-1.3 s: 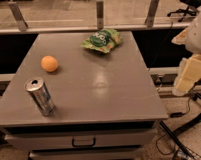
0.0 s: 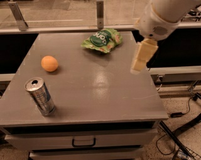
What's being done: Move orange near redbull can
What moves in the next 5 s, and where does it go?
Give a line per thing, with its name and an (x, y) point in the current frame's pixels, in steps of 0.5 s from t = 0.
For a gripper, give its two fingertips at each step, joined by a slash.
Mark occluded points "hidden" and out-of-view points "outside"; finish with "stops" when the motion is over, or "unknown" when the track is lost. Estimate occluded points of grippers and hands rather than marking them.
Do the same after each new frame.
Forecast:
robot gripper: (134, 72)/(135, 27) (114, 70)/(116, 28) (94, 67)/(97, 30) (78, 66)/(81, 32) (70, 69)/(73, 36) (61, 72)/(65, 41) (56, 75)/(59, 45) (54, 76)/(57, 46) (51, 76)/(53, 50) (49, 73)/(50, 56) (50, 70)/(51, 57)

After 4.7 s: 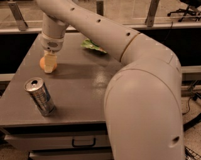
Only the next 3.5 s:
orange: (48, 64) (53, 63) (60, 65) (63, 72) (62, 80) (62, 83) (61, 85) (61, 87)
robot gripper: (48, 72)/(49, 58) (53, 71)/(53, 57) (62, 73)/(59, 58) (67, 81)/(60, 65) (68, 89)/(58, 73) (67, 92)/(58, 75) (66, 95)/(57, 77) (66, 96)/(56, 79)

